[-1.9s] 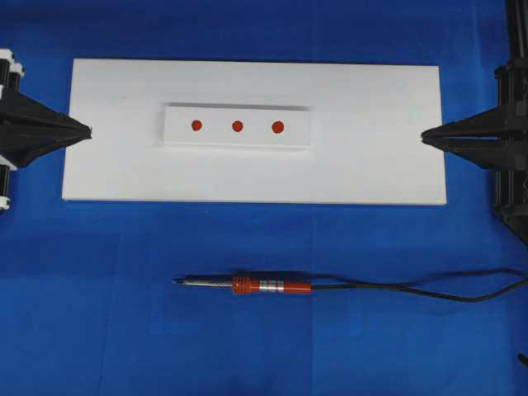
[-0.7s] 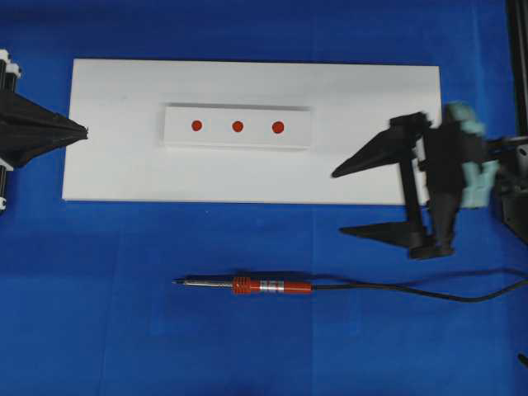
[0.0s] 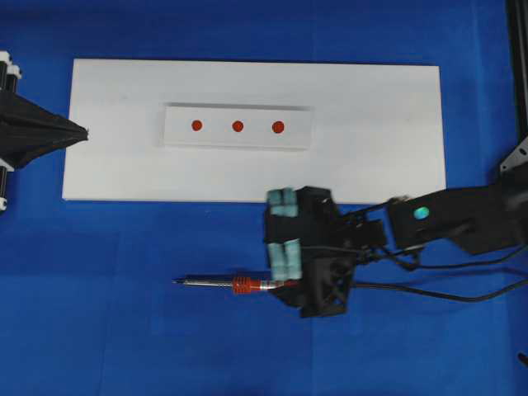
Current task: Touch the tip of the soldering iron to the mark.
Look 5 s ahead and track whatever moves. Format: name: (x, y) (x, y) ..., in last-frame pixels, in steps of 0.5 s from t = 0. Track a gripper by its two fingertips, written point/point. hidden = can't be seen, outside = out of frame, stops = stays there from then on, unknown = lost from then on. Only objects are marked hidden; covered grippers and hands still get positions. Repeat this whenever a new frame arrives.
red-handled soldering iron: (249, 285) (249, 285) (248, 282) (248, 281) (256, 272) (265, 253) (266, 248) (268, 189) (271, 115) (275, 91) (286, 98)
robot's right gripper: (269, 297)/(269, 243) (253, 317)/(259, 268) (256, 299)/(258, 280) (254, 293)/(255, 287) (257, 284)/(258, 277) (267, 261)/(267, 253) (267, 259)/(267, 251) (266, 194)/(267, 186) (270, 122)/(271, 115) (273, 98)/(274, 90) (295, 104)/(296, 97)

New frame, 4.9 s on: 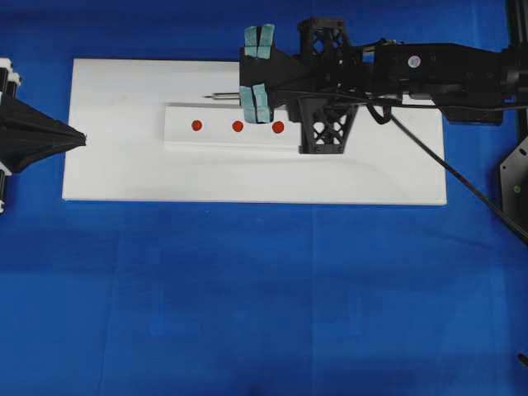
red-handled soldering iron: (284, 96) (301, 111) (297, 110) (293, 109) (284, 110) (274, 115) (266, 120) (266, 120) (267, 119) (268, 111) (270, 82)
robot's right gripper: (288, 102)/(289, 95) (307, 115)/(308, 107) (304, 114)/(305, 107) (303, 114)/(303, 107) (290, 114)/(291, 107) (273, 122)/(274, 115) (271, 122)/(272, 116) (271, 123)/(272, 116) (271, 124)/(272, 117) (274, 117)/(275, 110) (277, 82)/(277, 74)

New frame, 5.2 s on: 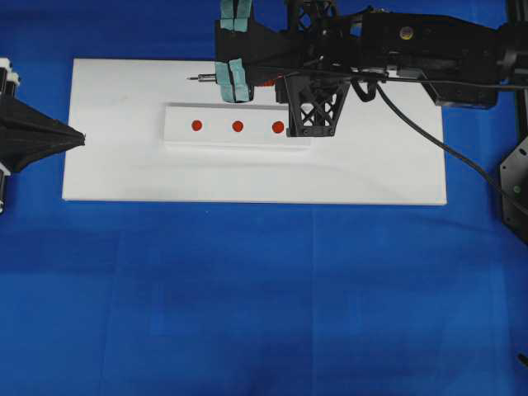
red-handled soldering iron: (271, 78) (312, 87) (326, 92) (323, 102) (313, 118) (307, 123) (307, 123) (307, 123) (307, 124) (313, 101) (318, 88)
robot's right gripper: (277, 81)/(278, 73) (315, 90)/(316, 82) (332, 95)/(333, 87) (327, 112)/(328, 104) (317, 125)/(318, 118) (315, 126)/(315, 119) (314, 126)/(315, 119) (315, 127)/(315, 120) (314, 128)/(315, 121) (317, 108)/(318, 101) (324, 89)/(325, 82)

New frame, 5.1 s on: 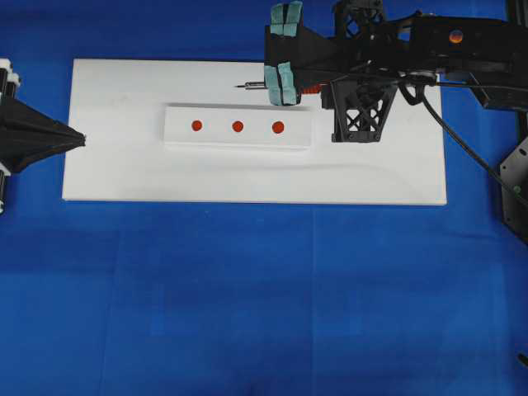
red-handled soldering iron: (318, 87) (356, 93) (374, 94) (376, 98) (362, 113) (353, 125) (352, 128) (352, 128) (352, 127) (351, 126) (363, 109)
robot's right gripper: (323, 89)/(324, 81) (359, 97)/(360, 89) (382, 99)/(383, 92) (381, 100)/(382, 92) (364, 120)/(365, 113) (355, 132)/(356, 125) (355, 132)/(356, 126) (355, 132)/(356, 126) (356, 131)/(356, 124) (356, 131)/(356, 124) (367, 113)/(368, 105)

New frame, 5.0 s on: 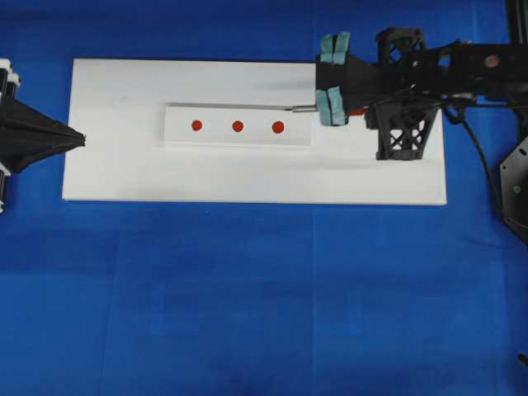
red-handled soldering iron: (363, 109) (375, 92) (375, 121) (381, 210) (377, 264) (326, 260) (258, 257) (253, 262) (250, 267) (243, 277) (240, 282)
robot's right gripper: (368, 112)/(369, 105) (379, 96)/(380, 88) (376, 123)/(377, 115) (380, 219)/(381, 211) (384, 269)/(385, 261) (324, 266)/(325, 257) (256, 263)/(257, 255) (248, 268)/(249, 260) (247, 272)/(247, 265) (244, 285)/(245, 278) (241, 285)/(242, 278)

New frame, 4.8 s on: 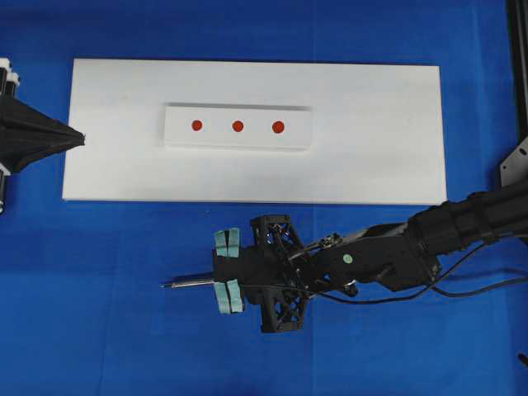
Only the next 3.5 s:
robot's right gripper: (242, 285)/(242, 278) (241, 302)/(243, 263) (241, 310)/(244, 257) (254, 286)/(259, 227) (265, 278)/(270, 216) (256, 189)/(266, 131) (268, 161)/(281, 102) (358, 146)/(372, 82)

